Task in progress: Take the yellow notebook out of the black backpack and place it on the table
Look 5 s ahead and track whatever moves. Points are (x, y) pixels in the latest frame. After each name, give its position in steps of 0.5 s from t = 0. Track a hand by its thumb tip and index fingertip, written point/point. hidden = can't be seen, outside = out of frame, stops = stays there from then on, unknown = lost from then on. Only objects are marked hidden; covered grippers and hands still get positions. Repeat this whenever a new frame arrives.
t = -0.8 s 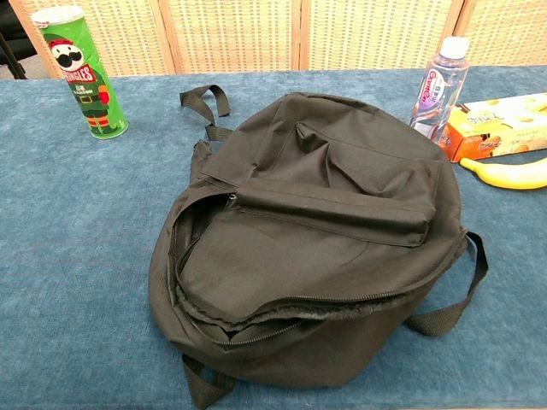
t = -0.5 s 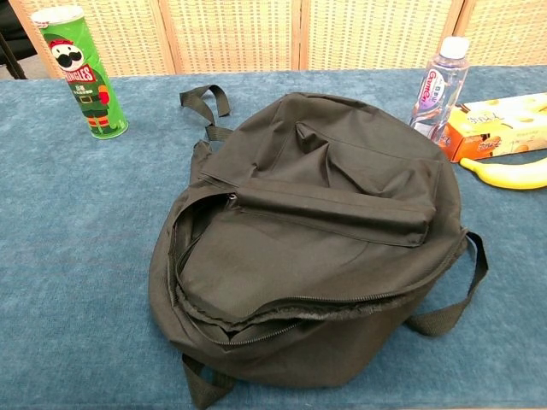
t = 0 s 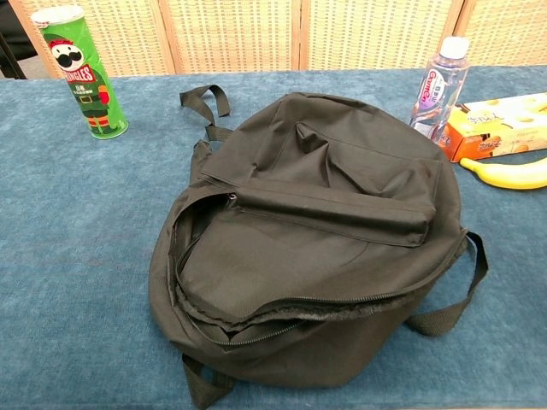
black backpack: (307, 241) (307, 241) (307, 241) (306, 240) (303, 233) (300, 221) (300, 220) (300, 212) (298, 205) (296, 204) (297, 198)
left robot hand: outside outside outside outside outside (40, 210)/(112, 104) (161, 256)/(238, 162) (230, 286)/(310, 206) (250, 293)/(325, 221) (273, 288)/(343, 220) (297, 278)/(353, 228)
right robot hand: outside outside (418, 291)/(389, 261) (391, 226)/(392, 214) (374, 141)/(384, 134) (376, 103)/(384, 98) (375, 99)/(382, 95) (375, 86)/(383, 81) (371, 79)/(379, 73) (367, 81)/(375, 74) (366, 68)/(376, 63)

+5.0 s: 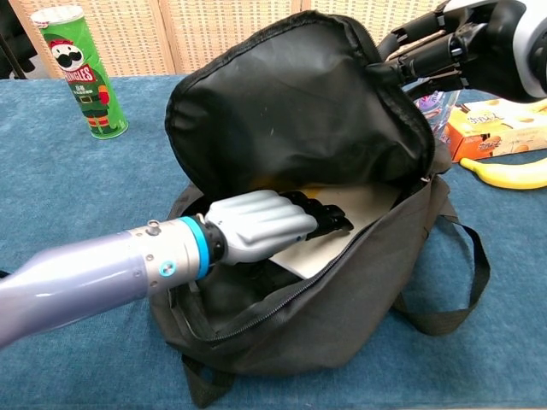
black backpack: (297, 198) (297, 196) (298, 189) (303, 181) (307, 184) (305, 207) (304, 221) (304, 228) (304, 229) (305, 234) (307, 241)
yellow and white notebook: (321, 218) (326, 210) (323, 196) (286, 186) (238, 151) (199, 83) (92, 61) (12, 98) (4, 187) (4, 225) (4, 225)
left robot hand: (297, 278)/(353, 228) (306, 265)/(356, 220) (313, 232)/(339, 228) (277, 190)/(299, 178) (220, 126)/(237, 101) (158, 24)/(177, 17) outside outside (0, 169)/(18, 86) outside outside
right robot hand: (366, 68)/(376, 63) (370, 66)/(380, 60) (374, 58)/(384, 51) (408, 36)/(418, 30) (429, 47)/(438, 41) (428, 81)/(438, 75) (424, 107)/(434, 100) (419, 124)/(428, 115) (419, 140)/(409, 101) (425, 157)/(385, 74) outside

